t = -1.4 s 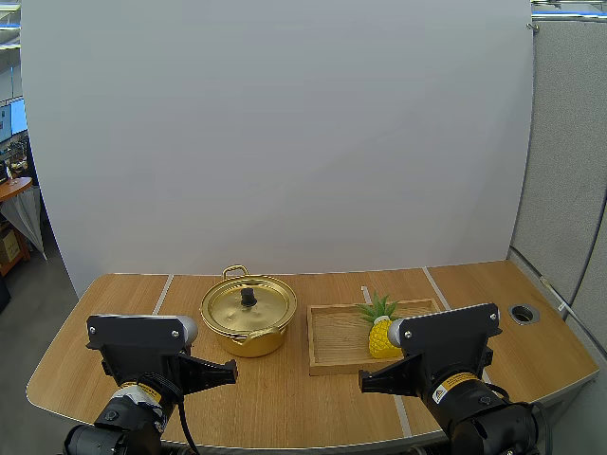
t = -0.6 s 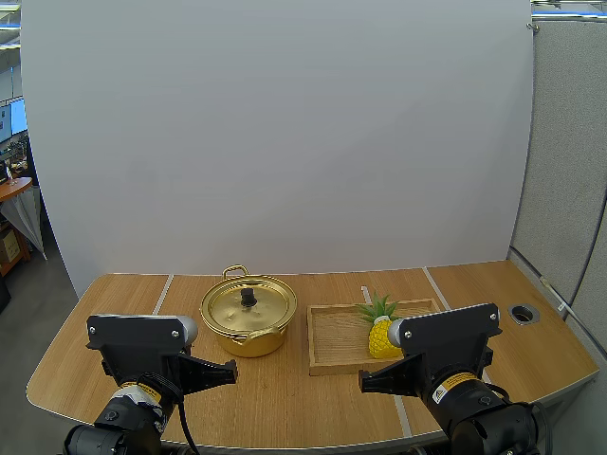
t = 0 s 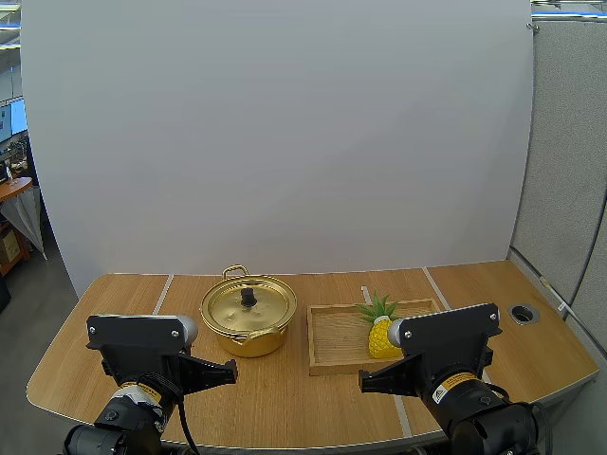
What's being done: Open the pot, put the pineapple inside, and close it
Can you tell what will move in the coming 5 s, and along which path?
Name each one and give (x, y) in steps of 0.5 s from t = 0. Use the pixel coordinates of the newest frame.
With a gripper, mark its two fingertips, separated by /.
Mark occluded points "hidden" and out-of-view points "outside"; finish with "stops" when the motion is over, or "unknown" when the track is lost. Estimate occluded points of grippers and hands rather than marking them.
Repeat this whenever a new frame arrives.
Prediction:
left gripper: (175, 348)/(180, 348) (157, 312)/(164, 312) (139, 276)/(148, 276) (133, 252)/(143, 252) (164, 246)/(174, 247) (176, 257)/(208, 261) (192, 268)/(226, 270) (210, 278)/(239, 277) (229, 288)/(252, 284) (235, 296)/(257, 290) (238, 303)/(259, 297)
right gripper: (413, 346)/(418, 345) (428, 306)/(435, 305) (443, 265)/(452, 265) (447, 246)/(457, 246) (424, 258)/(437, 258) (399, 282)/(441, 281) (392, 292)/(443, 290) (391, 296)/(443, 294) (389, 301)/(443, 299) stops

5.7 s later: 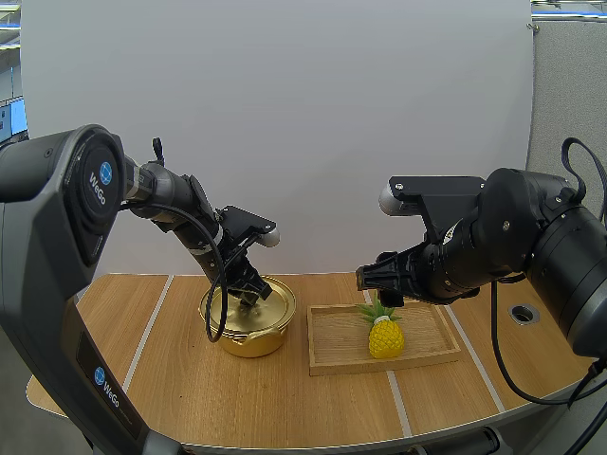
gold pot lid: (247, 304) (246, 236) (224, 76) (204, 2) stops
toy pineapple: (384, 330) (384, 330) (384, 330) (384, 330) (384, 330) (384, 330) (384, 330) (382, 330) (383, 329) (386, 277) (345, 226)
left gripper: (243, 302)/(251, 299) (241, 232)/(250, 228) (216, 76)/(226, 73) (196, 2)/(206, 0) stops
right gripper: (389, 302)/(443, 300) (389, 302)/(443, 300) (388, 301)/(443, 300) (384, 300)/(437, 298) (371, 312)/(417, 309) (367, 323)/(411, 319) (364, 333)/(407, 329) (362, 349)/(403, 344) (367, 348)/(403, 342) (370, 298)/(408, 292) (330, 253)/(371, 243)

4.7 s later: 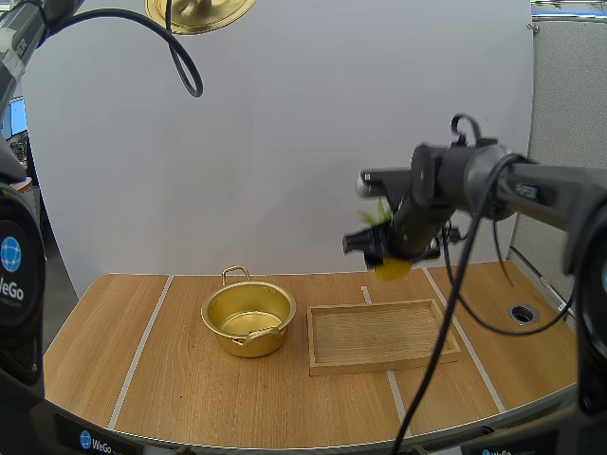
toy pineapple: (388, 245) (317, 213) (258, 256) (251, 285) (249, 304) (248, 315) stops
right gripper: (372, 267)/(411, 262) (303, 243)/(345, 230) (248, 284)/(282, 270) (243, 309)/(274, 294) (244, 325)/(272, 310) (242, 333)/(275, 317) (237, 309)/(275, 292) (264, 295)/(303, 291) (314, 301)/(352, 317) (356, 313)/(391, 342) (368, 351)/(394, 364)

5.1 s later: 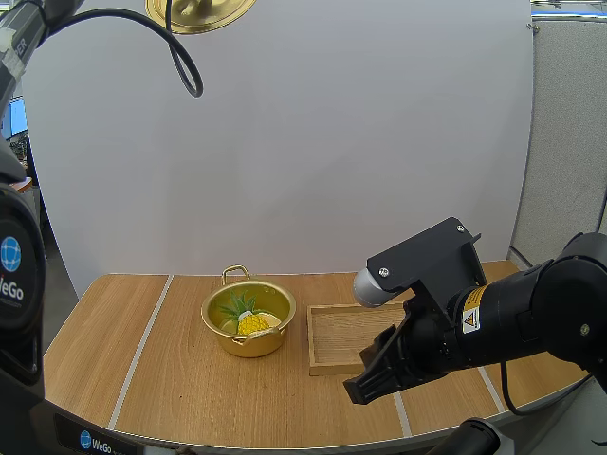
gold pot lid: (201, 0) (201, 0) (201, 0) (215, 41) (222, 119) (229, 215) (236, 275) (240, 288) (243, 295) (247, 301) (248, 304)
left gripper: (193, 1)/(203, 0) (193, 1)/(203, 0) (193, 1)/(203, 0) (206, 37)/(217, 35) (214, 114)/(226, 111) (221, 211)/(232, 208) (229, 272)/(239, 268) (234, 286)/(244, 282) (238, 293)/(248, 289) (242, 300)/(252, 296) (242, 302)/(255, 298)
right gripper: (371, 358)/(395, 369) (377, 355)/(384, 357) stops

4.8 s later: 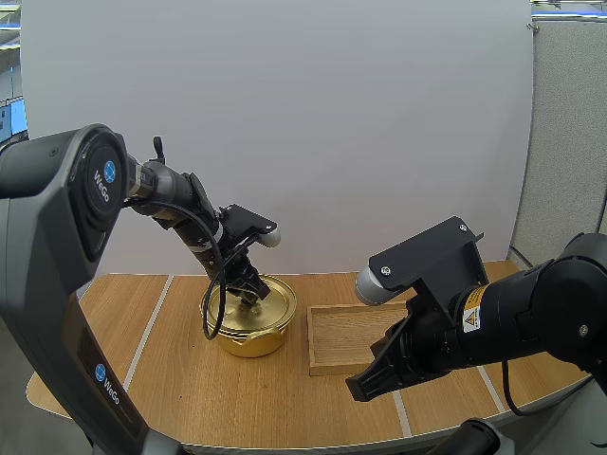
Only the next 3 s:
left gripper: (244, 302)/(253, 299) (240, 302)/(258, 297) (226, 271)/(250, 263) (187, 203)/(220, 186) (137, 156)/(175, 137) (116, 179)/(140, 173) (116, 223)/(128, 222)
right gripper: (378, 354)/(385, 356) (378, 354)/(385, 356) (378, 354)/(385, 356) (380, 353)/(386, 356) (383, 350)/(390, 353) (394, 341)/(400, 344) (416, 312)/(423, 313)

